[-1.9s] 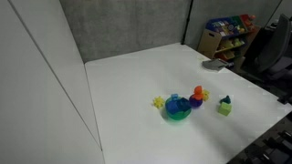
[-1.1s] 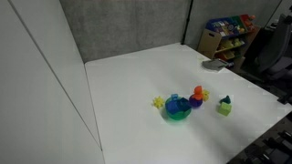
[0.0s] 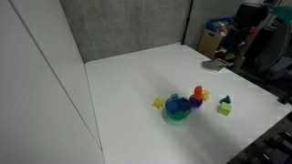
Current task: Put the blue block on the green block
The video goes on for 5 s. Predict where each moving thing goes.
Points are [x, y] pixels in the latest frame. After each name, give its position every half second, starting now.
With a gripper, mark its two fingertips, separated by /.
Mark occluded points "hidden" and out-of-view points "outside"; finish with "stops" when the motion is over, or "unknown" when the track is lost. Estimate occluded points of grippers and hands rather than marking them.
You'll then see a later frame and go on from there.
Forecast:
dark blue block: [183, 104] [183, 104] [183, 104] [183, 104] [183, 104] [183, 104] [183, 104] [184, 104] [183, 100] [185, 87] [193, 73]
gripper: [231, 54]/[222, 59] [214, 70]/[205, 75] [205, 86]/[195, 91] [201, 94]/[190, 99] [197, 97]/[185, 101] [193, 97]/[181, 101] [190, 100]/[181, 103] [186, 101]/[184, 102] [185, 98]/[183, 98] [185, 85]/[183, 86] [194, 68]/[192, 69]

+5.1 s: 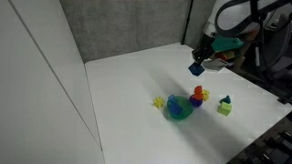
dark blue block: [196, 69] [213, 71] [227, 84] [235, 96] [237, 100] [233, 101] [229, 101] stops
gripper: [198, 66]/[196, 66] [214, 67]/[212, 68] [229, 81]/[227, 82] [236, 93]/[234, 94] [237, 97]/[235, 98] [232, 97]/[231, 98] [231, 98]/[229, 99] [230, 98]/[229, 99] [231, 99]/[229, 101] [234, 96]/[226, 102] [230, 89]/[219, 95]

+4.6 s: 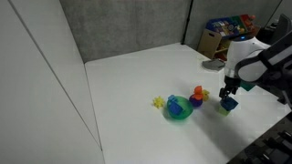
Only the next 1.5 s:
gripper: [233, 94]/[224, 101] [228, 88]/[218, 93] [228, 75]/[216, 79] [241, 57]/[229, 61]

